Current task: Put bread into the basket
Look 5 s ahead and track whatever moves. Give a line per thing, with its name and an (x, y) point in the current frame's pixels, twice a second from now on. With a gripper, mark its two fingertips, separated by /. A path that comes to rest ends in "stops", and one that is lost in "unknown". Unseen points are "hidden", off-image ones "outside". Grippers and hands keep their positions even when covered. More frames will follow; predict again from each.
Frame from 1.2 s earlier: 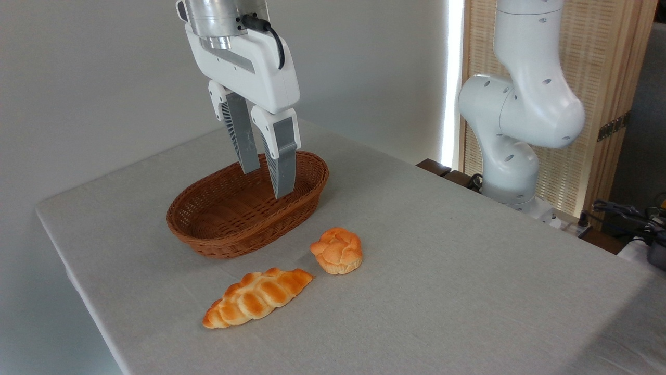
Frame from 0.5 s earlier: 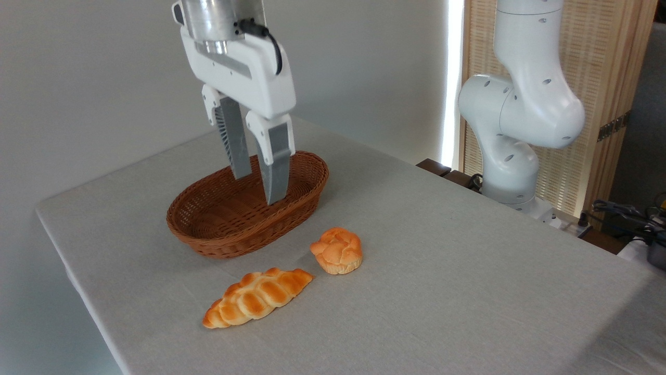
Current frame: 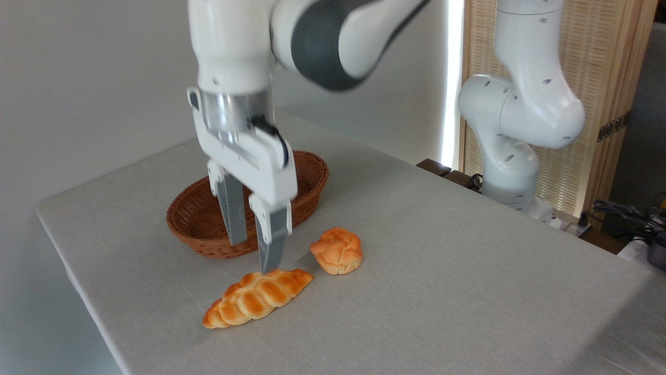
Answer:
long braided bread: (256, 297) (256, 297) (256, 297) (255, 298) (253, 300) (223, 285) (225, 212) (241, 169) (236, 185) (238, 198) (247, 211)
robot gripper: (239, 243)/(270, 271) (246, 262)/(274, 289) (253, 282)/(278, 308) (254, 289)/(275, 309) (255, 293)/(271, 306) (227, 275)/(242, 289) (229, 206)/(241, 217) (243, 165)/(254, 174) (237, 183)/(249, 192) (233, 178)/(250, 197) (227, 166)/(249, 192)

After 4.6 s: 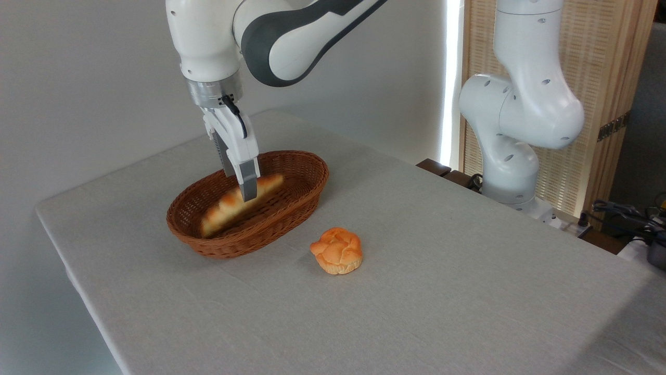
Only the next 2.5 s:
long braided bread: (239, 204) (249, 213) (255, 218) stops
robot gripper: (232, 175)/(251, 199) (226, 163)/(248, 190) (220, 156)/(247, 184) (223, 155)/(255, 184) (235, 156)/(269, 183) (241, 160)/(277, 184)

